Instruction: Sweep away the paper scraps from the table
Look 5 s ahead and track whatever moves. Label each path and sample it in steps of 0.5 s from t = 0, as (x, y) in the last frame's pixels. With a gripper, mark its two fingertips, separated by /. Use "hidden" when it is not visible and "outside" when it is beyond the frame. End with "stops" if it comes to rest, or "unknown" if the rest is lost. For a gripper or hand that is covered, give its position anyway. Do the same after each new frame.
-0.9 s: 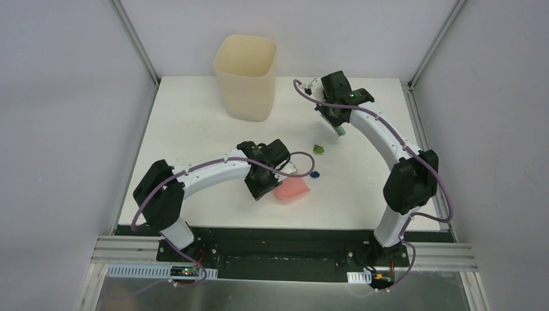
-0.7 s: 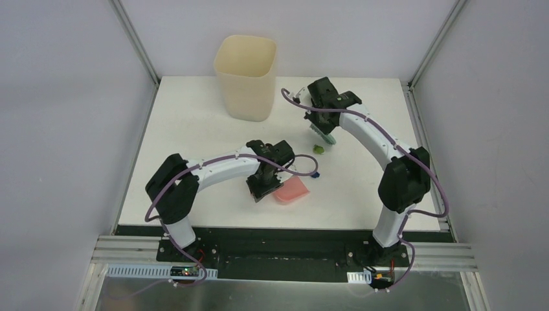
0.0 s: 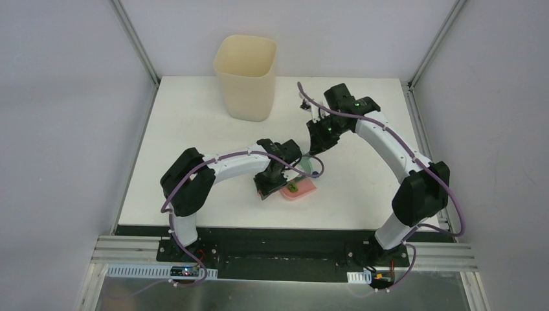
pink dustpan: (294, 188) (293, 186) (290, 191) (291, 195) (293, 194) (295, 189) (292, 172) (285, 131) (278, 72) (260, 49) (242, 37)
green hand brush: (308, 162) (327, 133) (350, 143) (330, 159) (317, 163) (329, 156) (340, 157) (333, 162) (326, 160) stops
green paper scrap: (293, 187) (287, 190) (287, 195) (289, 197) (291, 197) (292, 195) (288, 182) (280, 150) (277, 93) (264, 72) hidden
blue paper scrap: (315, 174) (315, 174) (315, 174) (307, 182) (300, 189) (302, 187) (297, 176) (287, 145) (284, 86) (269, 64) hidden
robot's left gripper: (261, 192)/(264, 198) (259, 192)/(262, 197) (255, 196)/(258, 201) (256, 200)/(259, 205) (258, 200)/(260, 205) (260, 199)/(263, 205) (256, 189)/(259, 195) (248, 155)/(253, 160) (246, 102)/(252, 107) (234, 84)/(240, 88) (210, 70)/(216, 74)
robot's right gripper: (312, 153)/(312, 153) (337, 128)/(337, 128) (353, 139)/(353, 139) (337, 155)/(337, 154) (322, 161)/(322, 161) (342, 147)/(342, 147) (359, 154)/(359, 154) (353, 166)/(353, 166) stops

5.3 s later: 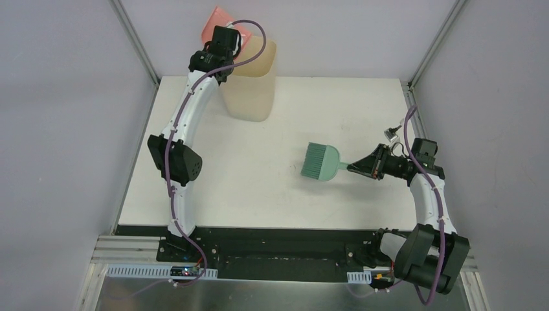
pink dustpan: (225, 33) (227, 32) (232, 29) (231, 29) (247, 36) (252, 70) (259, 126) (271, 163) (276, 175) stops
green hand brush: (324, 162) (324, 162) (324, 162) (325, 162) (326, 161) (328, 161) (328, 161) (329, 170) (331, 178) stops
robot's left gripper: (200, 67)/(206, 71) (195, 54)/(199, 59) (193, 37)/(195, 43) (192, 36)/(194, 42) (199, 36)/(204, 42) (224, 108)/(230, 113) (234, 169)/(240, 172) (243, 187)/(249, 190) (249, 195)/(255, 198) (251, 197)/(257, 201) (244, 182)/(253, 189)
robot's right gripper: (348, 166)/(348, 167) (348, 166)/(348, 166) (348, 166)/(348, 166) (349, 166)/(349, 166) (350, 166)/(350, 166) (351, 166)/(351, 166) (354, 160)/(354, 160) (352, 169)/(352, 169) (351, 176)/(352, 176) (349, 172)/(355, 184) (364, 159)/(377, 174)

